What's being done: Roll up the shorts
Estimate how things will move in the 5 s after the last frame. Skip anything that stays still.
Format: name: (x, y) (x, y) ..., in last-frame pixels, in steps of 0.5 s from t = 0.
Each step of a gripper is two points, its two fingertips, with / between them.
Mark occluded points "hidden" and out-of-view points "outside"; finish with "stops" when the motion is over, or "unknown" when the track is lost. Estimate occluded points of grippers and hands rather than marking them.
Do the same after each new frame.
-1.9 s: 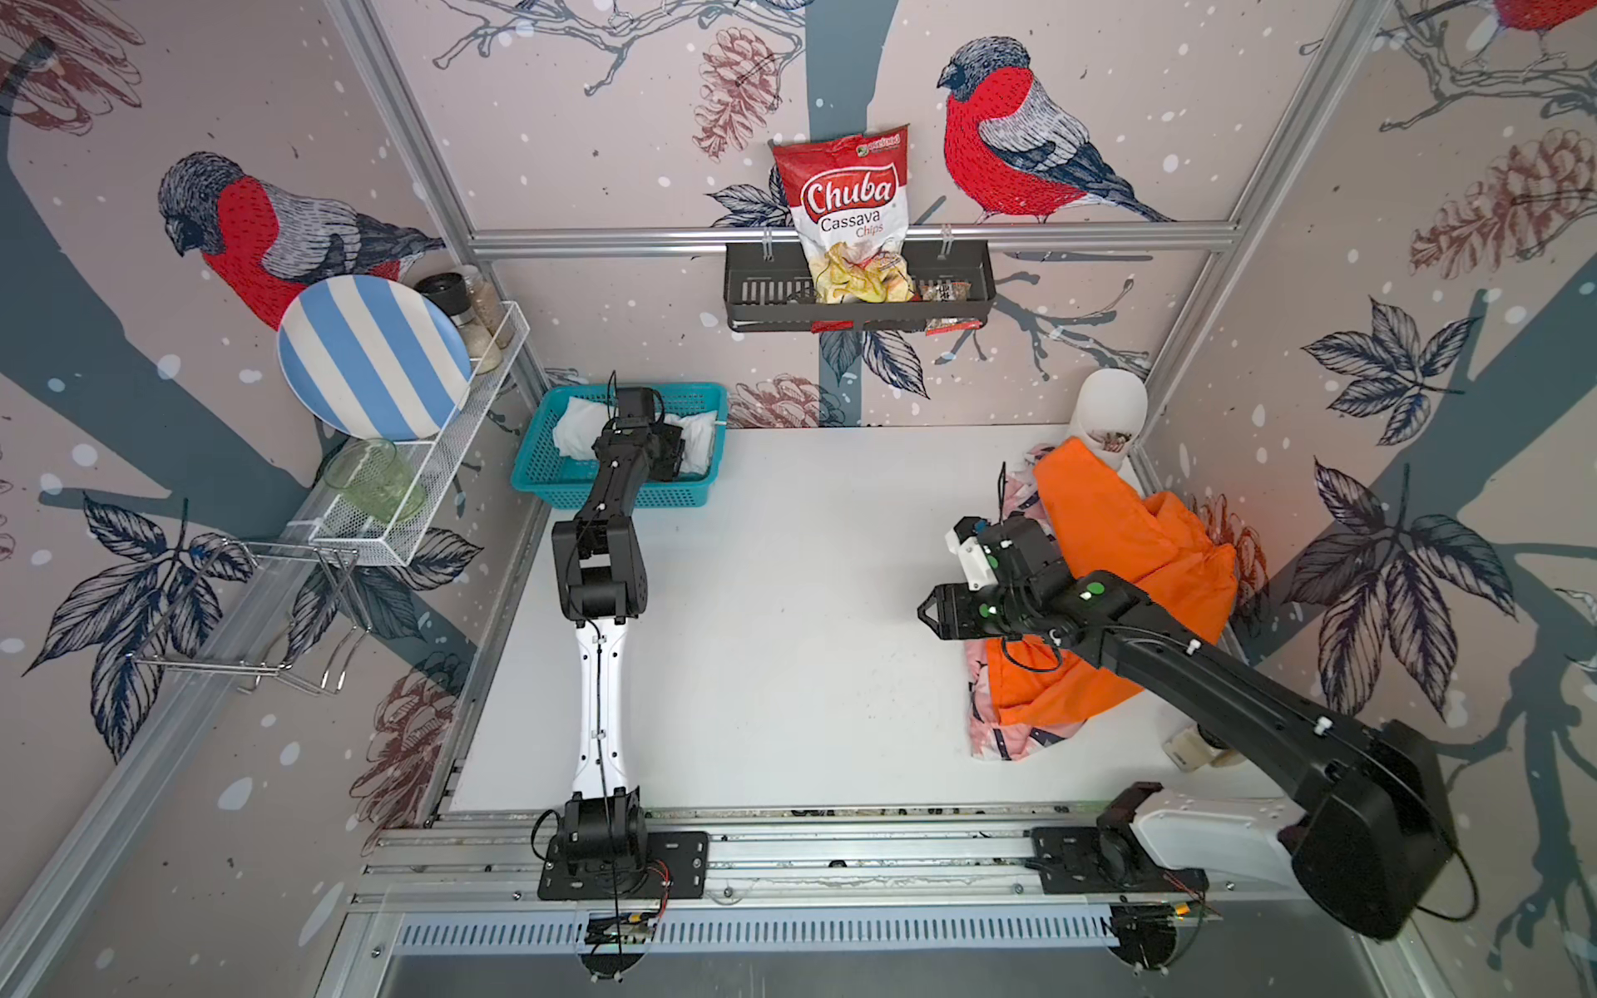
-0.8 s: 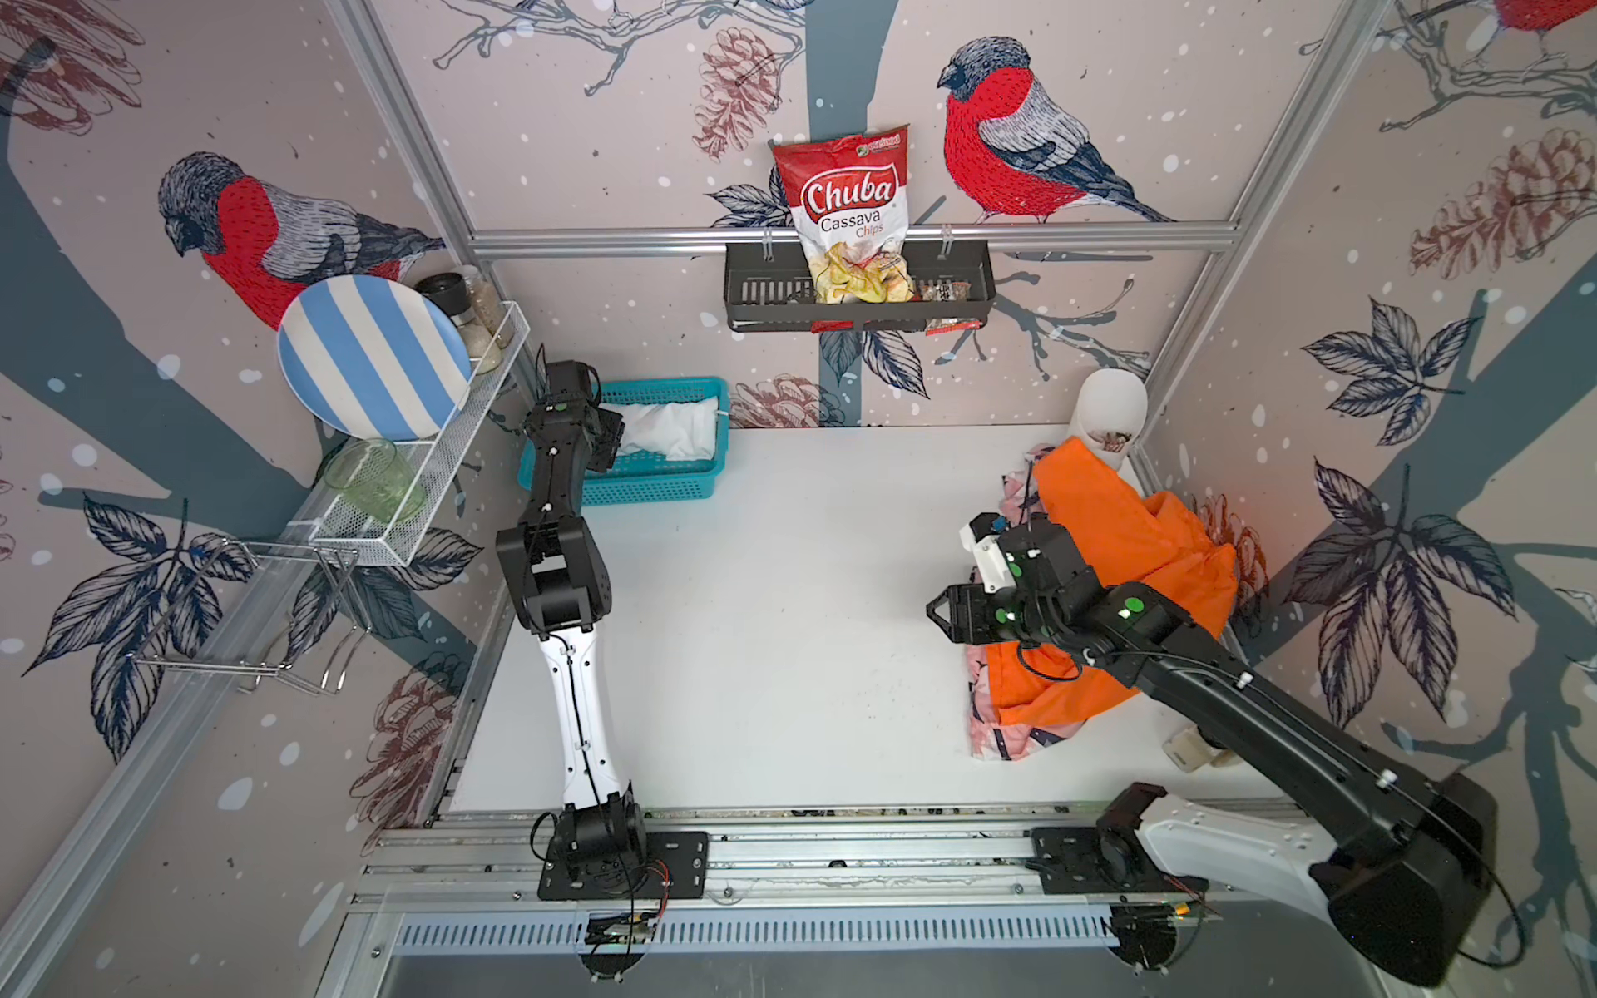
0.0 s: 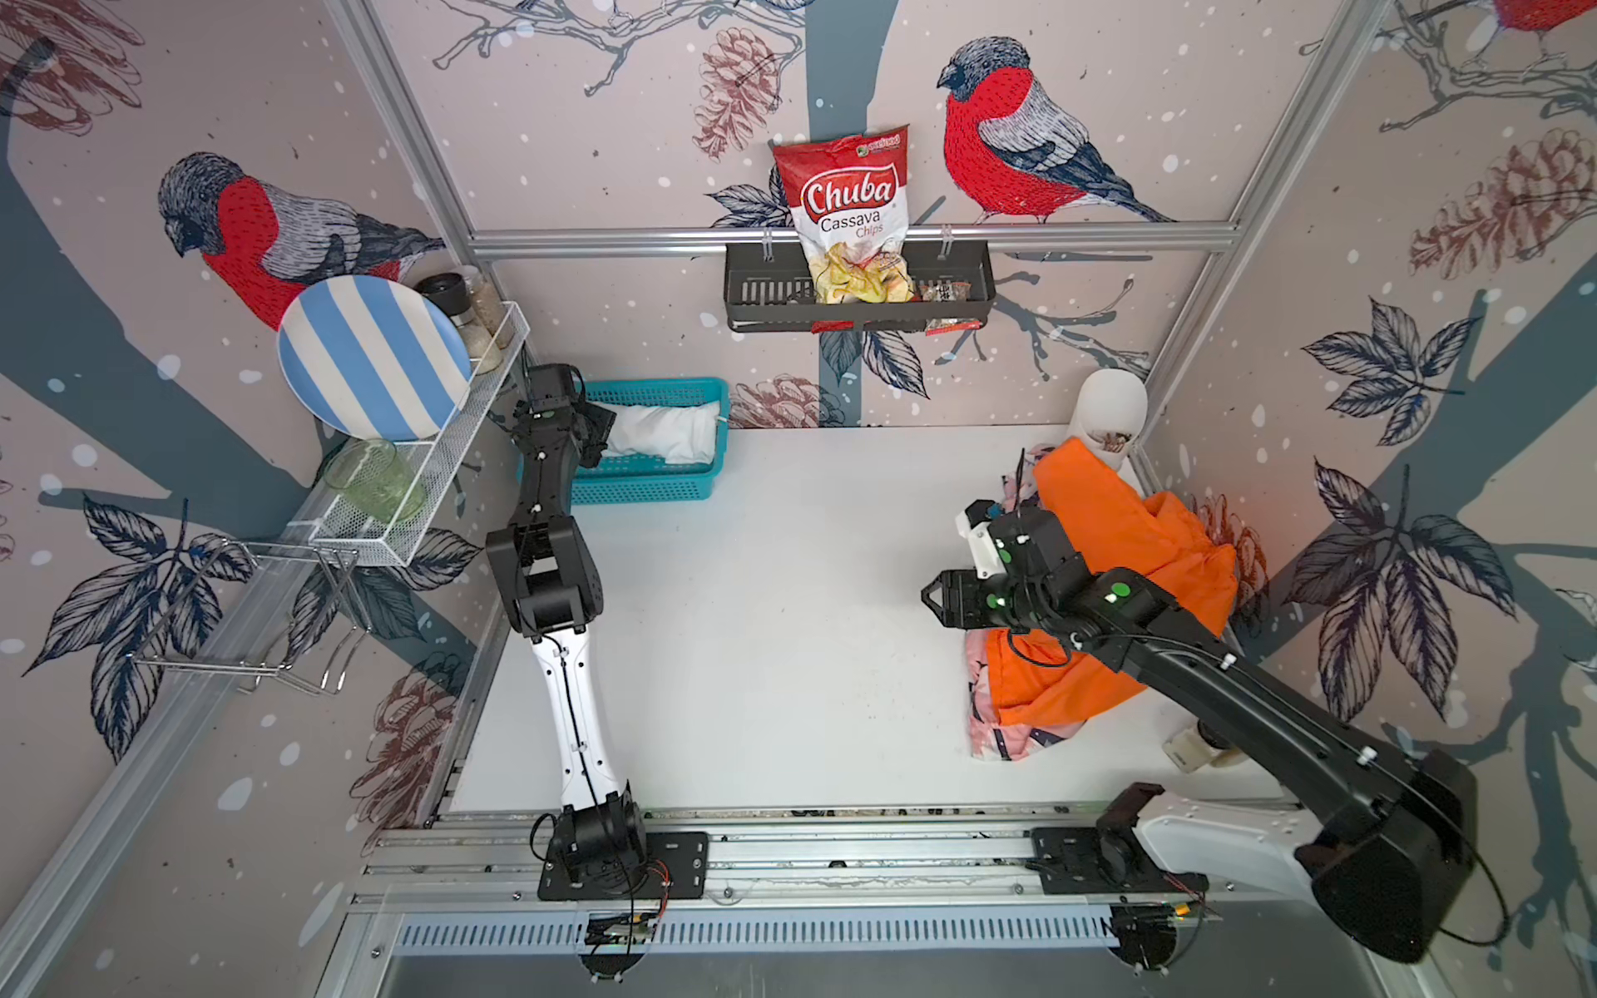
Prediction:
orange shorts: (1105, 589) (1105, 589) (1105, 589) (1105, 592) (1105, 601) (1084, 587) (963, 511) (786, 569) (843, 611) stops
robot's left gripper: (598, 445)/(607, 418) (646, 447)/(667, 417) (674, 551)/(707, 523) (673, 565)/(711, 537) (676, 563)/(714, 538) (677, 560)/(716, 536) (628, 541)/(676, 515) (605, 536)/(656, 511) (715, 583)/(758, 572) (859, 640)/(905, 654) (889, 676)/(916, 691)
robot's right gripper: (923, 595)/(958, 594) (1026, 539)/(1070, 547) (1078, 522)/(1122, 533) (1070, 501)/(1095, 506) (1056, 501)/(1083, 503) (1086, 462)/(1088, 462) (890, 338)/(893, 338) (962, 387)/(963, 388) (990, 506)/(1029, 519) (1004, 558)/(1042, 574) (1033, 550)/(1069, 568)

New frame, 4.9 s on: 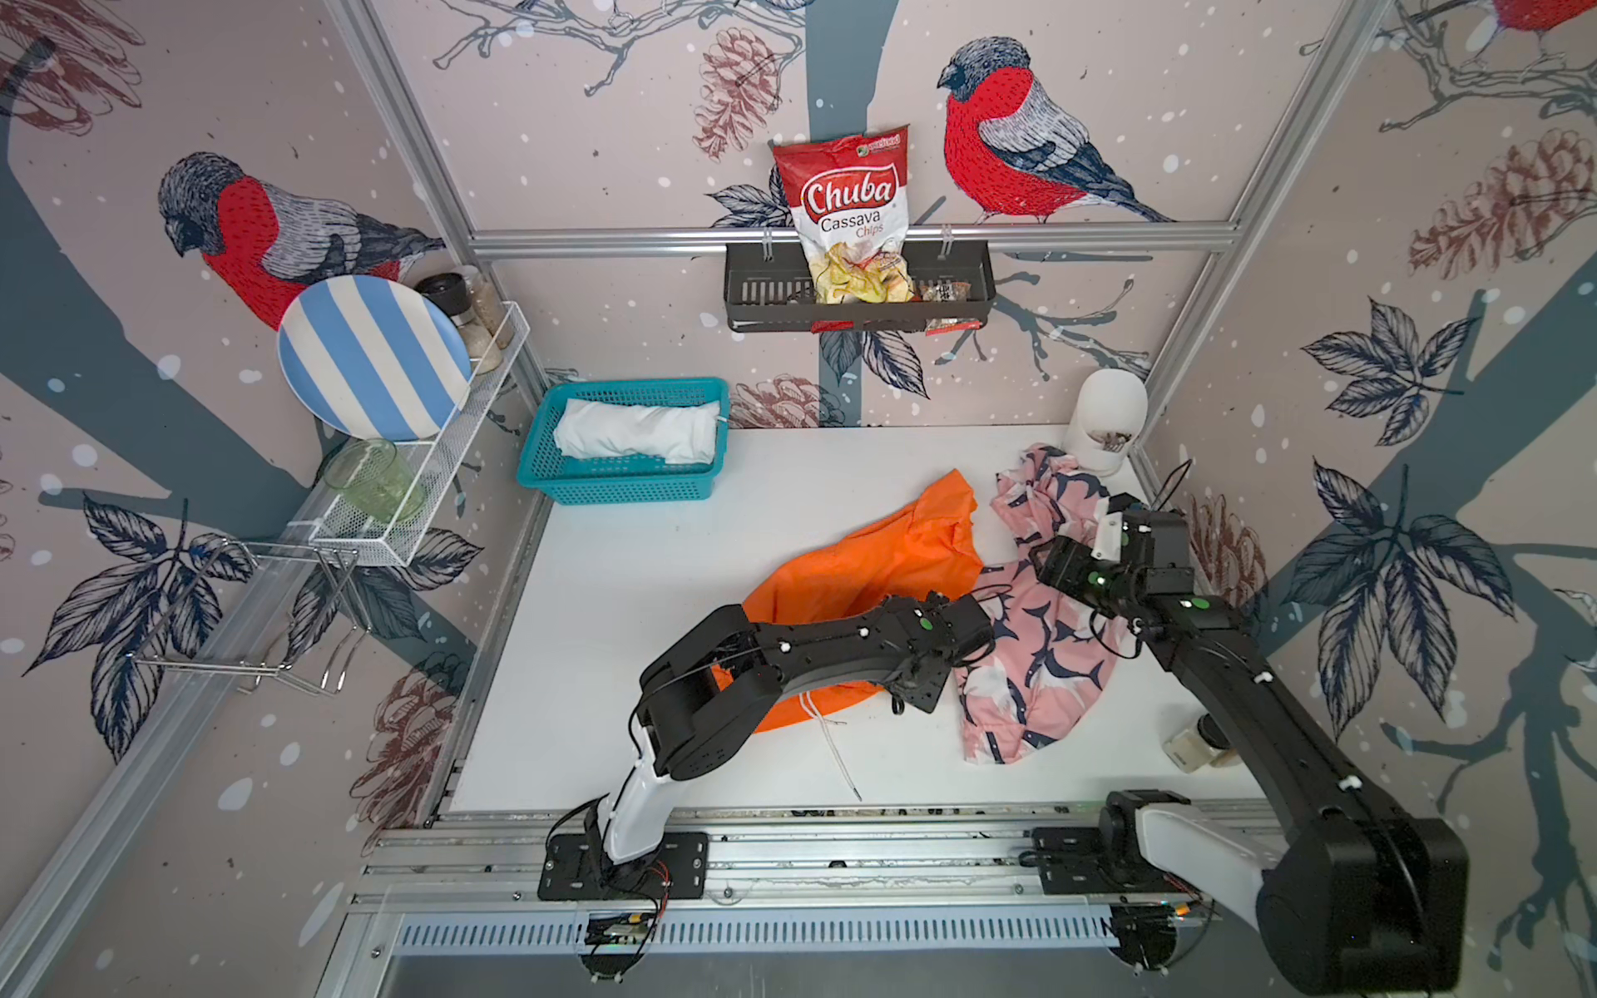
orange shorts: (843, 611) (843, 611) (831, 621) (833, 627) (835, 627) (831, 620) (893, 549) (928, 501) (868, 579) (818, 584) (818, 638)
robot's left gripper: (888, 672)/(922, 690) (888, 661)/(890, 662) (805, 631)/(807, 631) (791, 682)/(793, 682) (793, 685)/(795, 685) (786, 659)/(788, 659) (697, 514)/(699, 514) (639, 391)/(641, 392) (693, 444)/(696, 444) (685, 456)/(686, 456) (670, 516)/(672, 515)
robot's right gripper: (1032, 552)/(1068, 570) (1018, 543)/(1050, 558) (927, 525)/(970, 531) (909, 554)/(947, 533) (905, 548)/(919, 536) (954, 473)/(956, 473) (1137, 376)/(1139, 376) (1416, 271)/(1417, 272) (1069, 368)/(1070, 369) (991, 398)/(992, 399) (956, 518)/(957, 518)

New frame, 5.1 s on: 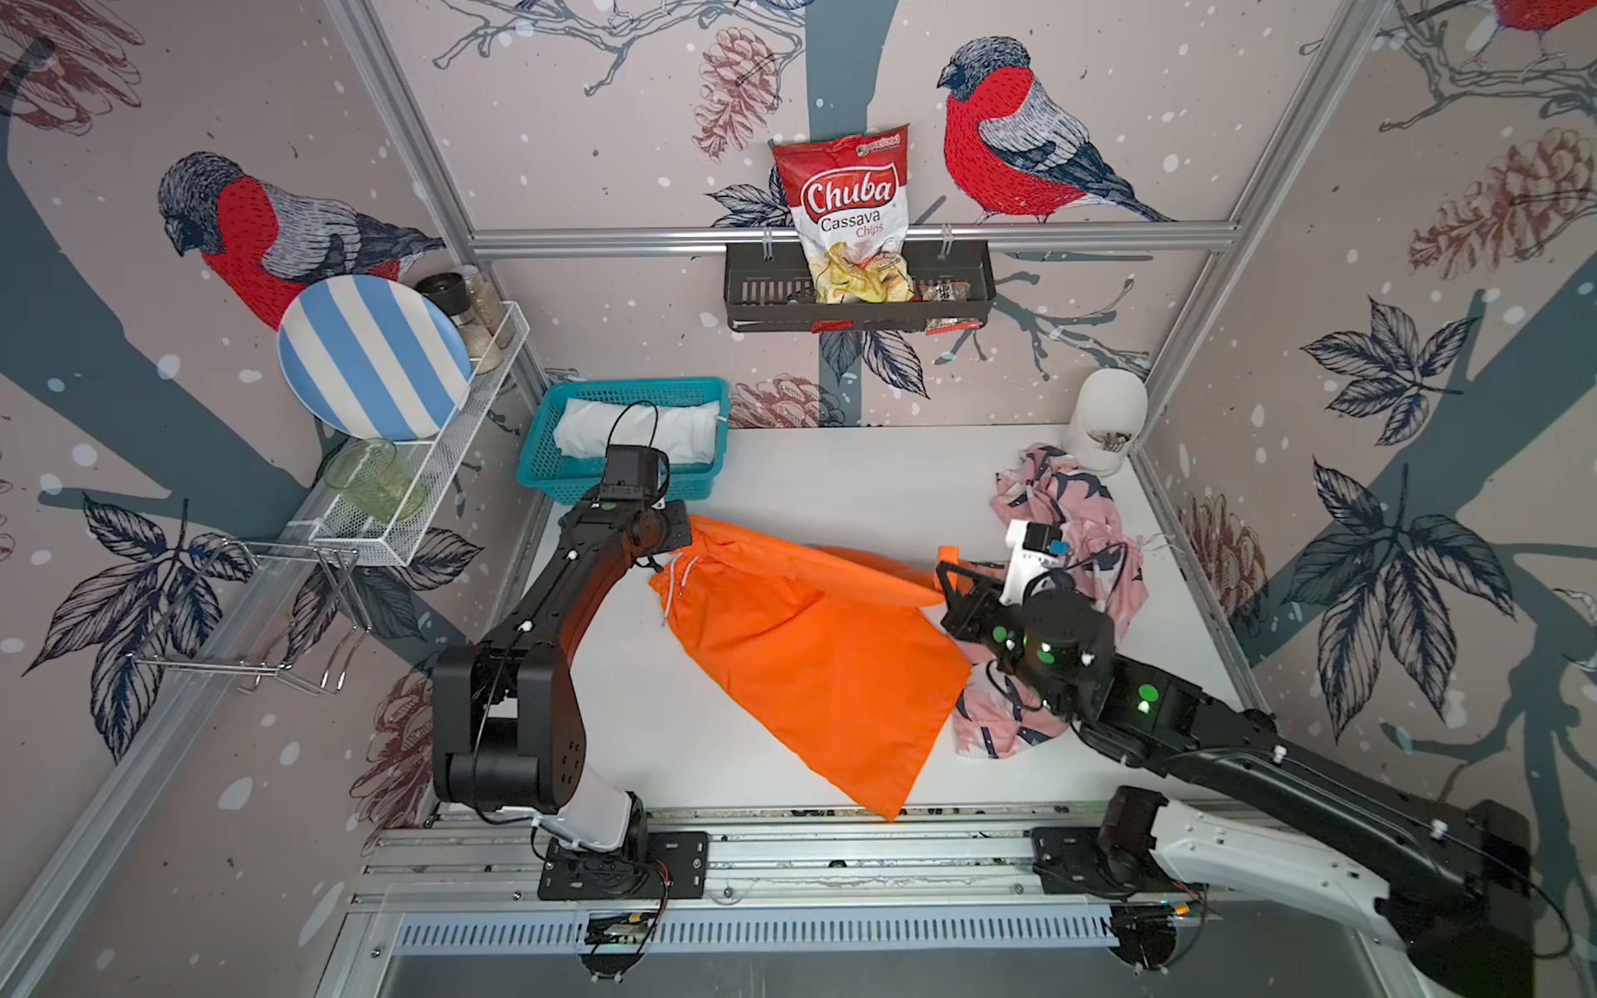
orange shorts: (818, 649) (814, 661) (811, 661) (804, 648) (783, 594) (805, 583) (805, 577) (812, 581) (822, 584) stops
robot's left gripper: (667, 528)/(669, 528) (621, 571)/(657, 558) (673, 548)/(703, 540) (674, 615)/(697, 603) (672, 622)/(694, 607) (760, 650)/(787, 639) (690, 646)/(720, 633) (777, 685)/(805, 678) (760, 645)/(791, 636) (750, 701)/(774, 694) (771, 703)/(795, 696)
robot's right gripper: (943, 562)/(944, 562) (882, 704)/(904, 703) (867, 690)/(897, 689) (829, 687)/(858, 686) (838, 563)/(859, 568) (860, 494)/(879, 498) (842, 592)/(863, 594) (863, 524)/(879, 529) (864, 577)/(893, 575) (847, 725)/(879, 708) (852, 733)/(882, 717)

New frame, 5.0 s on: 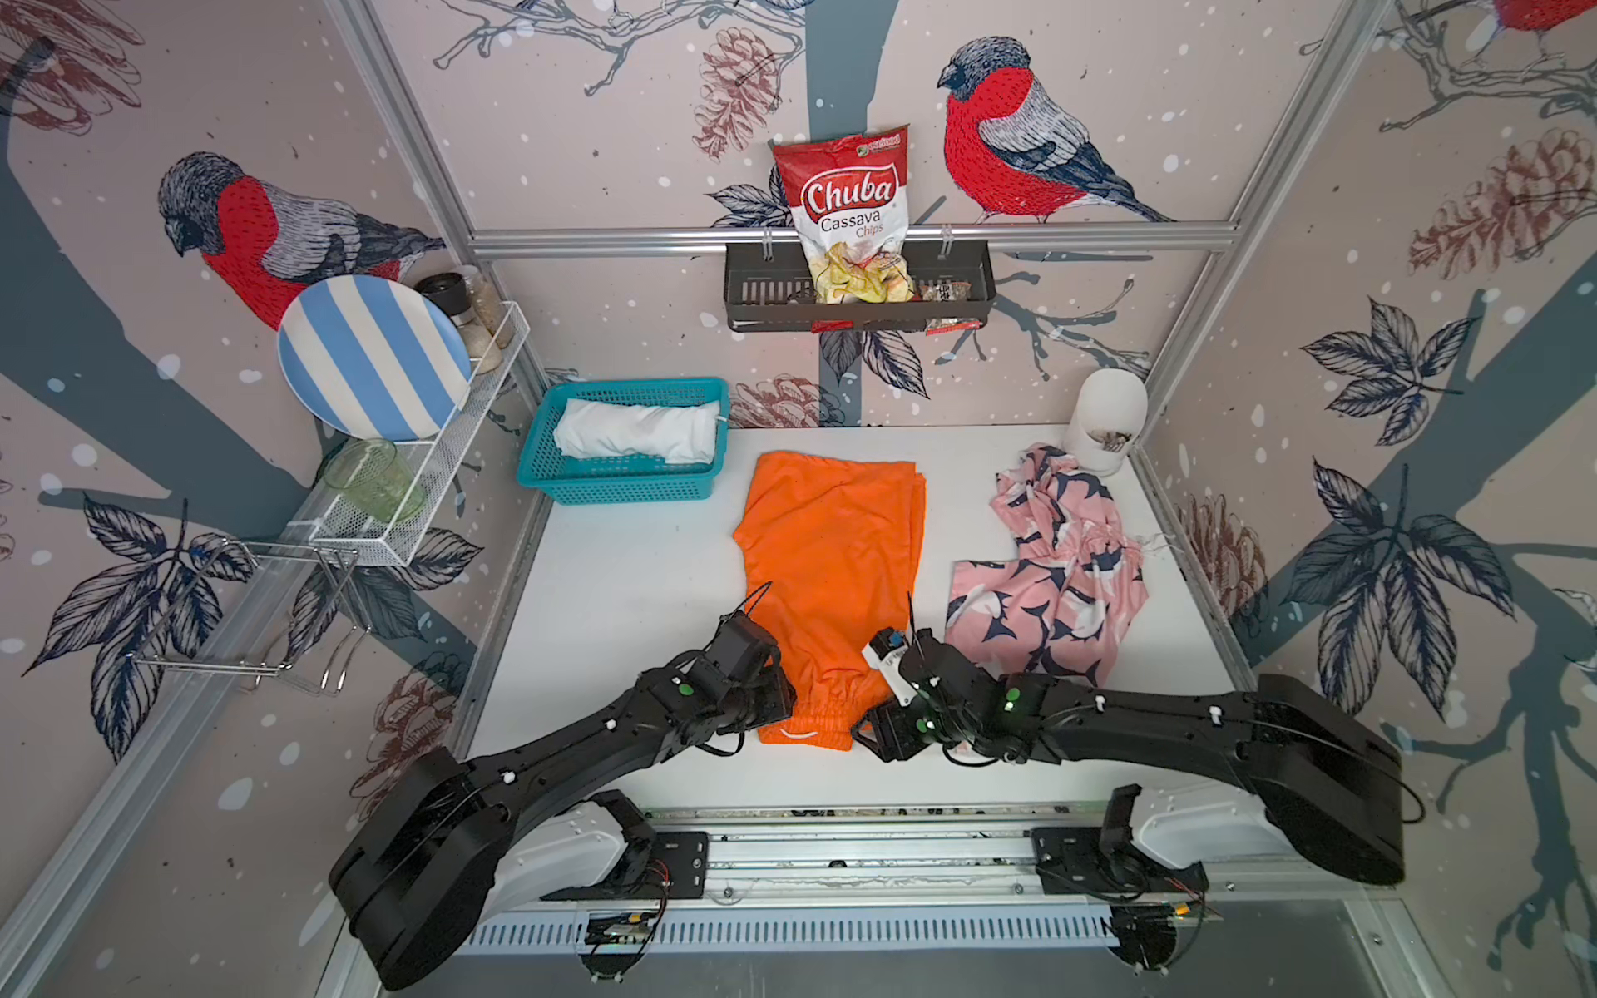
robot's left gripper: (771, 702)/(795, 695) (771, 697)/(796, 690) (745, 657)/(776, 648) (730, 697)/(760, 688) (751, 710)/(766, 705) (767, 708)/(784, 700) (779, 687)/(794, 682) (773, 732)/(783, 729) (778, 694)/(789, 692) (803, 719)/(814, 718) (810, 732)/(820, 731)
robot's right gripper: (853, 734)/(882, 717) (858, 717)/(871, 708) (831, 693)/(833, 693) (824, 724)/(826, 725) (827, 724)/(829, 726) (853, 742)/(855, 743) (850, 747)/(852, 748) (845, 725)/(862, 737) (919, 591)/(940, 604) (918, 503)/(937, 510) (912, 492)/(929, 498)

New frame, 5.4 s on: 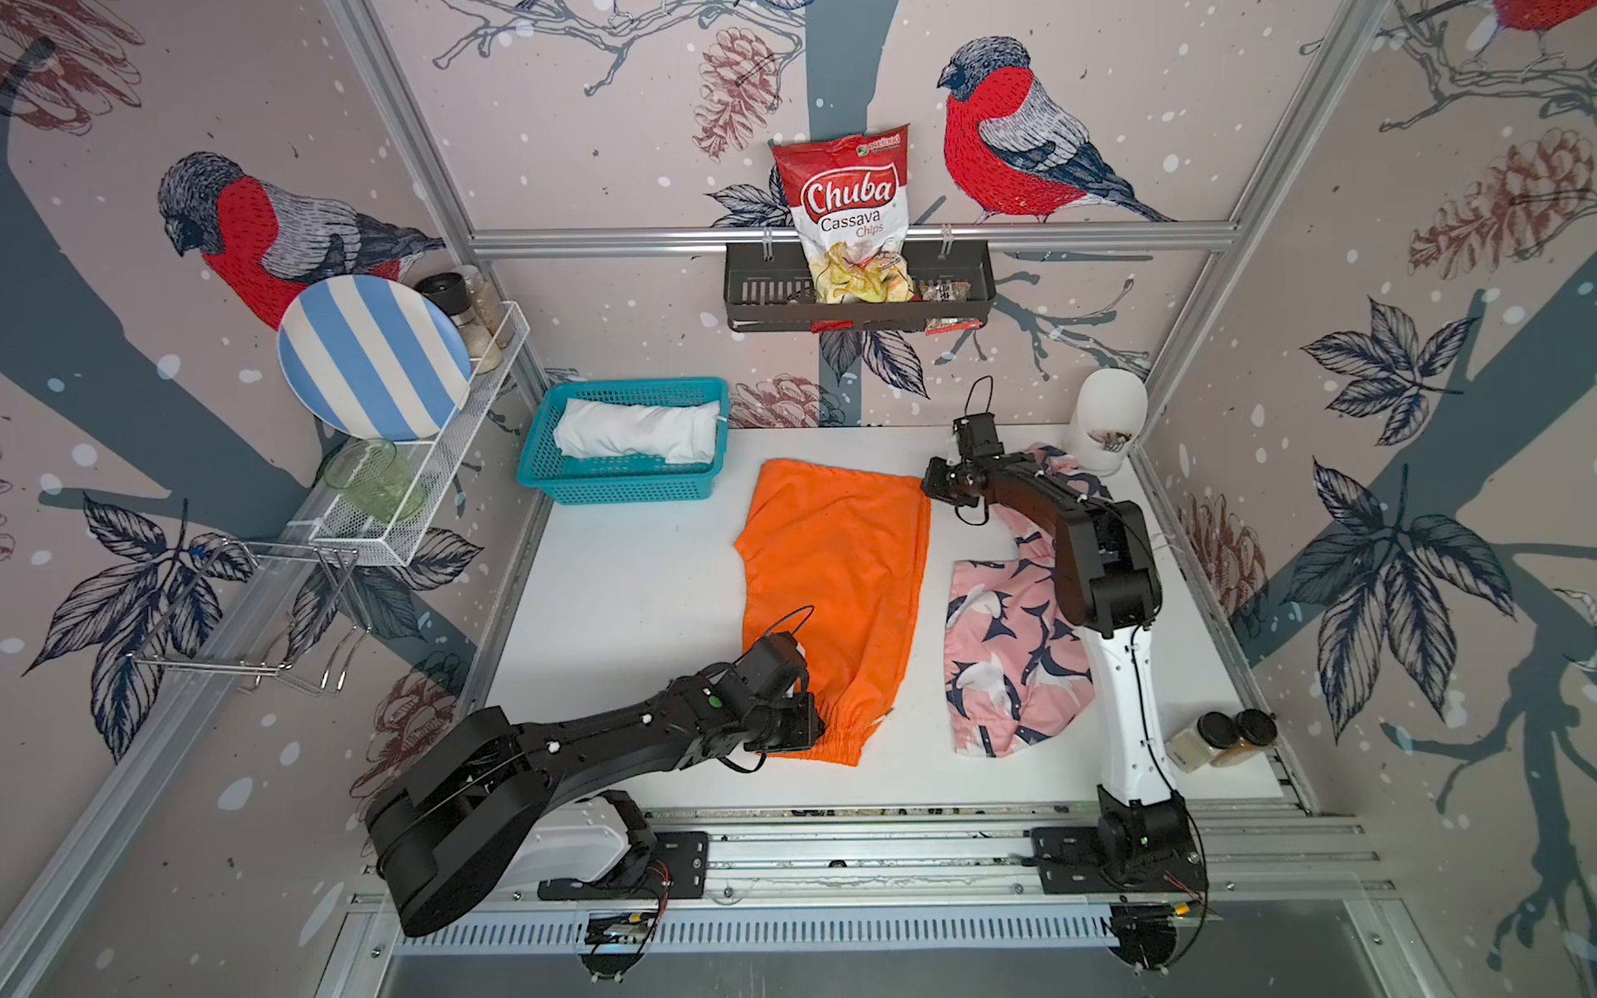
orange shorts: (831, 596) (833, 596) (845, 582) (846, 581) (847, 580) (853, 580) stops
robot's left gripper: (813, 731)/(822, 731) (815, 731)/(824, 730) (826, 717)/(837, 716) (816, 676)/(830, 675) (788, 683)/(798, 682) (782, 657)/(791, 656) (782, 680)/(792, 679) stops
robot's right gripper: (921, 485)/(934, 490) (927, 485)/(929, 485) (938, 463)/(939, 463) (919, 470)/(942, 472) (849, 680)/(865, 674) (825, 712)/(842, 705) (839, 734)/(862, 680) (854, 754)/(844, 689) (849, 730)/(842, 709) (836, 726)/(835, 721) (798, 764)/(801, 713)

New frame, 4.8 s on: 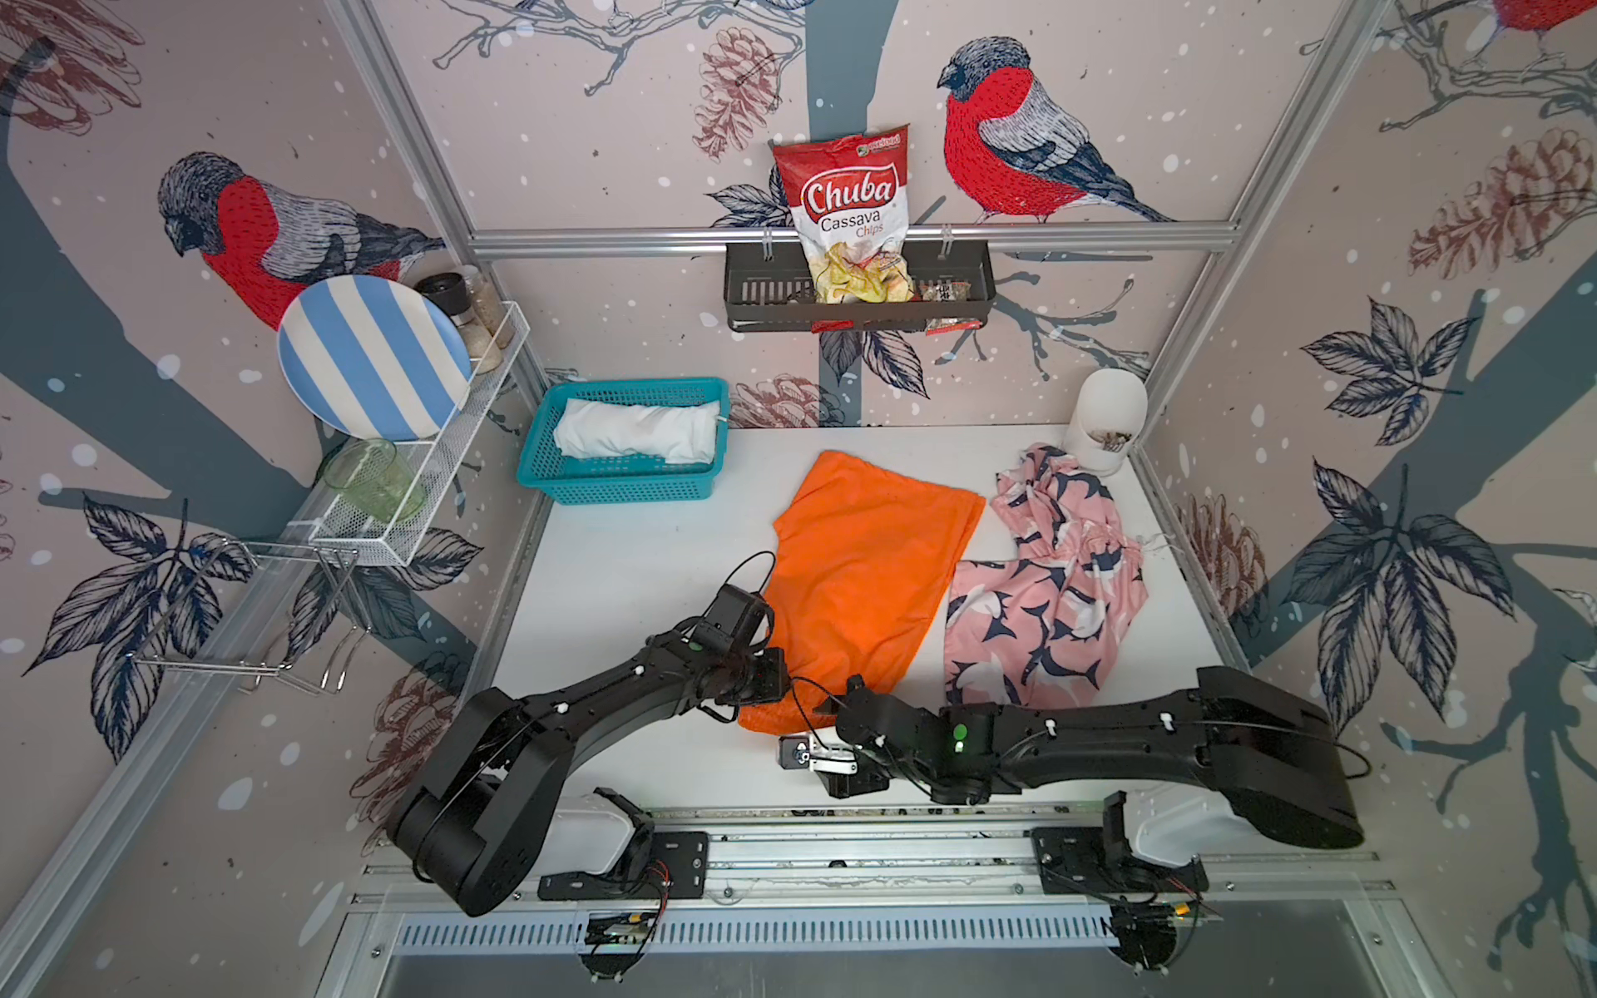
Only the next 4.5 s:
robot's left gripper: (779, 686)/(791, 684) (779, 686)/(790, 684) (773, 672)/(788, 669) (748, 658)/(783, 648) (762, 705)/(797, 679) (788, 689)/(790, 687) (789, 687)/(791, 685) (789, 685)/(791, 684) (768, 671)/(787, 654) (766, 654)/(788, 640)
robot's right gripper: (818, 765)/(817, 711) (787, 750)/(793, 710) (797, 727)/(798, 724) (813, 711)/(814, 708) (817, 705)/(818, 703) (811, 713)/(816, 702) (816, 738)/(833, 673) (839, 697)/(844, 682) (824, 691)/(825, 686) (834, 665)/(837, 664)

